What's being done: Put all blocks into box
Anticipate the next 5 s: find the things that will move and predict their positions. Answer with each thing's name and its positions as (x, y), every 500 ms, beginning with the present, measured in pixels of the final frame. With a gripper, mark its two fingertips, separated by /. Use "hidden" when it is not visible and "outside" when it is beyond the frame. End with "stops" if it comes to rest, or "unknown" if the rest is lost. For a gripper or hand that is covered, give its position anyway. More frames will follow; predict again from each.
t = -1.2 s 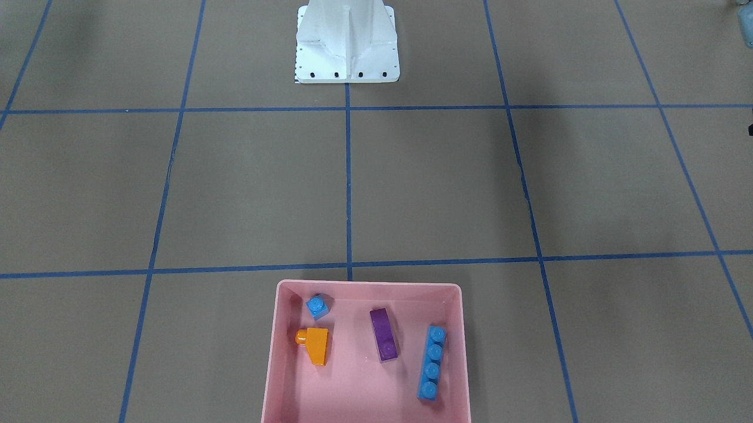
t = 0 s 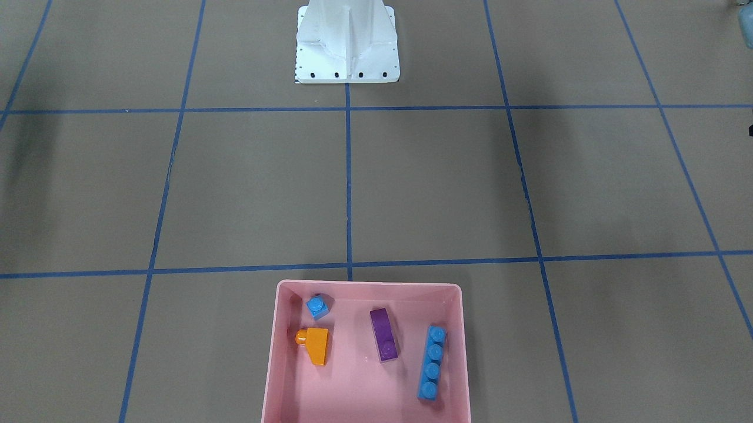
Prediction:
green block: hidden hidden (162, 264) (265, 292) (351, 315) (348, 316) (344, 317) stops
robot's right gripper: outside (2, 231)/outside (176, 269)/(154, 271) (295, 310)/(273, 309) (374, 333)/(354, 330) (393, 324)/(371, 321) (383, 334)/(328, 330) (311, 333)/(249, 335) (162, 328)/(97, 336) outside outside

